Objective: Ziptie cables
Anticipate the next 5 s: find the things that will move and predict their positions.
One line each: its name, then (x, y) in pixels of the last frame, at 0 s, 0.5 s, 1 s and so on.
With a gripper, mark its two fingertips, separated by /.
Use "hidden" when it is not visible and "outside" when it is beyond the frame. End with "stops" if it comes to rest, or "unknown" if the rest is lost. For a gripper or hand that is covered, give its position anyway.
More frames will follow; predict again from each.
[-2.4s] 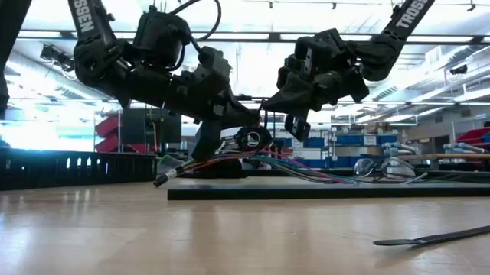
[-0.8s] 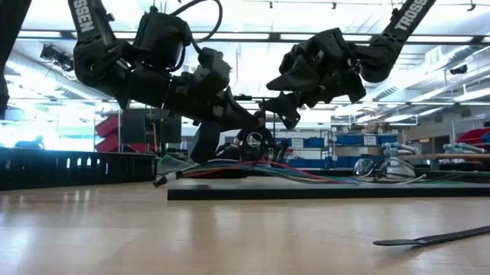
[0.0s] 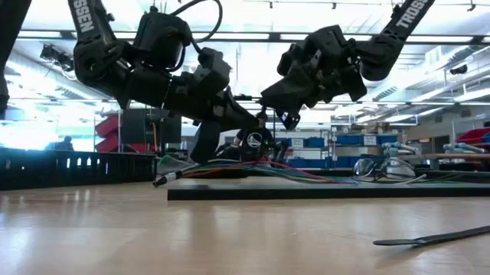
black zip tie: (260, 142) (258, 142) (256, 141) (253, 140) (252, 141) (253, 146) (256, 152) (258, 153) stops
left gripper: (259, 121)/(258, 126) (260, 121)/(259, 126) (259, 123)/(258, 128) (258, 127)/(256, 133) (256, 134)/(252, 141) (252, 143)/(245, 153) (241, 149)/(209, 164) (225, 156)/(194, 171) (208, 164)/(185, 176) (191, 173)/(176, 181) (193, 173)/(182, 180)
right gripper: (260, 93)/(258, 102) (260, 98)/(261, 101) (258, 93)/(260, 97) (255, 88)/(257, 92) (254, 86)/(255, 90) (255, 89)/(256, 93) (257, 95)/(258, 99) (258, 97)/(260, 101) stops

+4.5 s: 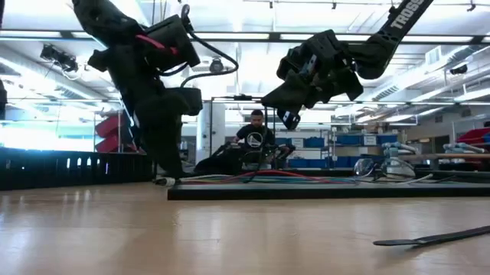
multicolored cable bundle: (287, 177) (287, 177) (287, 177) (286, 177) (282, 178) (274, 178) (269, 178) stops
black zip tie: (261, 154) (261, 154) (261, 154) (261, 155) (263, 157) (266, 158) (274, 159) (288, 160) (302, 160) (315, 159) (324, 158)
left gripper: (191, 173)/(176, 181) (193, 173)/(182, 180) (191, 176)/(183, 180) (188, 178)/(183, 181) (176, 177)/(170, 180) (163, 175)/(158, 178) (156, 171)/(151, 173) (152, 169)/(146, 171) (148, 168)/(142, 170) stops
right gripper: (261, 100)/(263, 104) (261, 100)/(263, 104) (261, 100)/(263, 104) (261, 101)/(263, 105) (263, 107)/(265, 110) (269, 109)/(272, 112) (281, 118)/(284, 121) (296, 122)/(300, 126) (313, 120)/(317, 123) (324, 114)/(329, 118) (332, 111)/(336, 115)

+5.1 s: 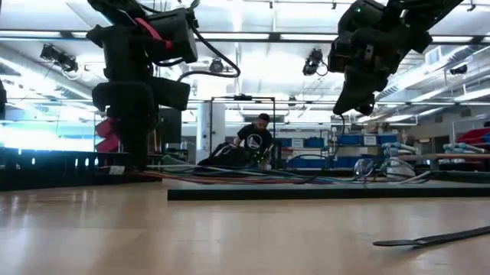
black zip tie: (325, 157) (327, 155) (324, 153) (316, 146) stops
left gripper: (144, 168)/(139, 170) (152, 168)/(144, 171) (158, 169)/(143, 173) (162, 156)/(154, 160) (179, 124)/(173, 128) (195, 92)/(191, 95) (196, 92)/(192, 95) (197, 93)/(193, 96) (198, 94)/(194, 98) (201, 91)/(197, 95) (202, 89)/(198, 93)
right gripper: (333, 111)/(338, 115) (332, 105)/(336, 109) (330, 99)/(331, 108) (337, 62)/(328, 93) (372, 68)/(378, 102) (407, 74)/(428, 110) (462, 128)/(472, 143) outside outside outside outside

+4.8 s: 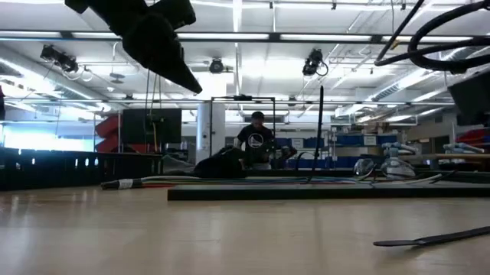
black zip tie: (448, 237) hidden (371, 35) (337, 26) (302, 18) (272, 11) (268, 10) (267, 9) (265, 8) (259, 12) (258, 11)
left gripper: (202, 89)/(198, 93) (202, 89)/(198, 93) (201, 29)/(191, 37) (208, 23)/(203, 32) (216, 16)/(215, 27) (221, 2)/(224, 15) (249, 27)/(249, 39) (260, 6)/(261, 18) (261, 11)/(260, 23) (260, 5)/(260, 18) (260, 6)/(260, 18)
right gripper: outside outside (484, 67)/(488, 78) (408, 49)/(412, 58) (331, 31)/(335, 38) (268, 18)/(271, 24) (266, 22)/(270, 28) (265, 23)/(268, 29) (263, 23)/(267, 29) (254, 37)/(257, 44) (255, 37)/(258, 43)

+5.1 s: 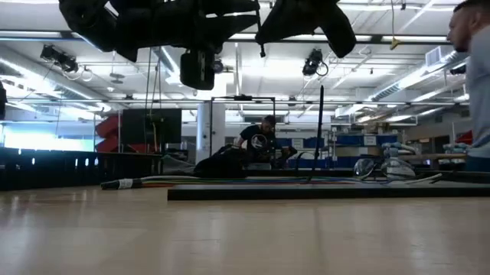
black zip tie: (257, 11) (257, 11) (258, 11) (265, 56) (272, 87) (276, 96) (258, 81) (245, 63) (242, 56) (247, 59) (249, 63)
left gripper: (260, 6)/(260, 18) (260, 7)/(260, 18) (261, 13)/(260, 18) (261, 31)/(260, 35) (260, 46)/(260, 50) (258, 55)/(258, 60) (247, 28)/(246, 32) (233, 0)/(232, 3) (227, 0)/(227, 0) (229, 0)/(228, 0) (232, 0)/(231, 0)
right gripper: (255, 37)/(258, 43) (255, 37)/(258, 43) (254, 37)/(257, 43) (257, 25)/(258, 34) (263, 20)/(261, 32) (271, 28)/(269, 38) (268, 36)/(270, 45) (254, 26)/(257, 36) (228, 7)/(235, 14) (224, 1)/(229, 7) (226, 3)/(232, 7)

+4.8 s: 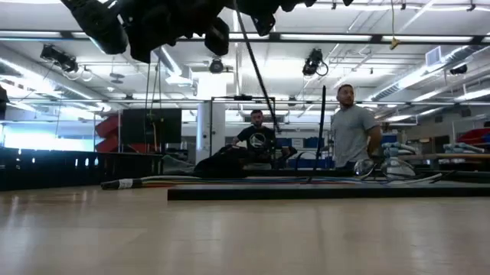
black zip tie: (255, 65) (240, 60) (243, 63) (254, 67) (255, 69) (253, 72) (251, 74) (250, 75) (248, 77) (246, 79) (244, 81)
left gripper: (232, 0)/(231, 0) (232, 0)/(232, 1) (239, 10)/(244, 22) (250, 30)/(249, 42) (253, 30)/(250, 42) (254, 25)/(250, 36) (255, 19)/(250, 31) (258, 16)/(251, 28) (257, 22)/(252, 31) (255, 29)/(252, 36) (254, 35)/(253, 40)
right gripper: (225, 2)/(231, 7) (228, 4)/(232, 8) (237, 40)/(240, 44) (249, 54)/(252, 58) (250, 54)/(253, 58) (248, 53)/(251, 57) (246, 51)/(249, 55) (246, 52)/(249, 56) (249, 49)/(252, 53) (251, 45)/(255, 50) (253, 42)/(257, 47)

